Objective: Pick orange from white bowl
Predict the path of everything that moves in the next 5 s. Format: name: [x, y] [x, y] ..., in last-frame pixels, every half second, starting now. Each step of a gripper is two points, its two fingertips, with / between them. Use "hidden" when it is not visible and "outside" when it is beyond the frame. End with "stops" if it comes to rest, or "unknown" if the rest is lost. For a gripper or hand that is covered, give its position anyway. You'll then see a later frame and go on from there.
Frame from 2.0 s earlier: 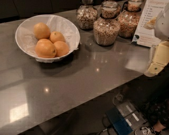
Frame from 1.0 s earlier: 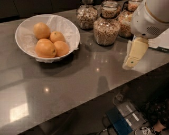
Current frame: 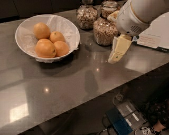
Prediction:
robot gripper: [111, 62]/[107, 18] [95, 57]/[90, 14] [82, 54]/[73, 11] [74, 51]/[60, 10] [73, 49]/[55, 9] [71, 48]/[50, 9] [70, 48]/[48, 10] [67, 49]/[41, 15] [66, 49]/[40, 17] [65, 50]/[38, 19] [64, 53]/[37, 24]

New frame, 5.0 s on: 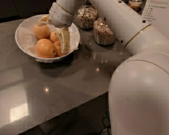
robot gripper: [64, 53]/[37, 24] [62, 54]/[36, 25] [60, 54]/[36, 27] [57, 54]/[36, 30] [56, 55]/[36, 32] [55, 56]/[36, 35] [53, 57]/[35, 38] [53, 57]/[37, 42] [54, 57]/[38, 43] [56, 56]/[40, 43] [58, 55]/[41, 42]

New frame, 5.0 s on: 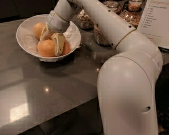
large orange: [49, 48] [53, 43] [55, 37] [53, 33] [53, 32] [52, 31] [54, 33] stops
robot gripper: [58, 55]/[41, 42] [62, 49]/[46, 35] [64, 44]/[50, 28] [60, 30]/[55, 24] [58, 25]/[56, 23] [57, 24]/[56, 22] [61, 32]/[52, 16] [66, 35]/[50, 6] [67, 38]/[49, 6] [66, 42]/[49, 11] [64, 46]/[48, 16]

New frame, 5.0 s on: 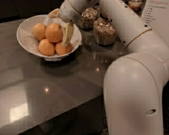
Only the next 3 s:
robot gripper: [64, 46]/[48, 16] [62, 47]/[47, 21] [58, 44]/[48, 24] [56, 42]/[48, 26] [56, 42]/[48, 26] [57, 41]/[50, 25] [58, 41]/[50, 25]

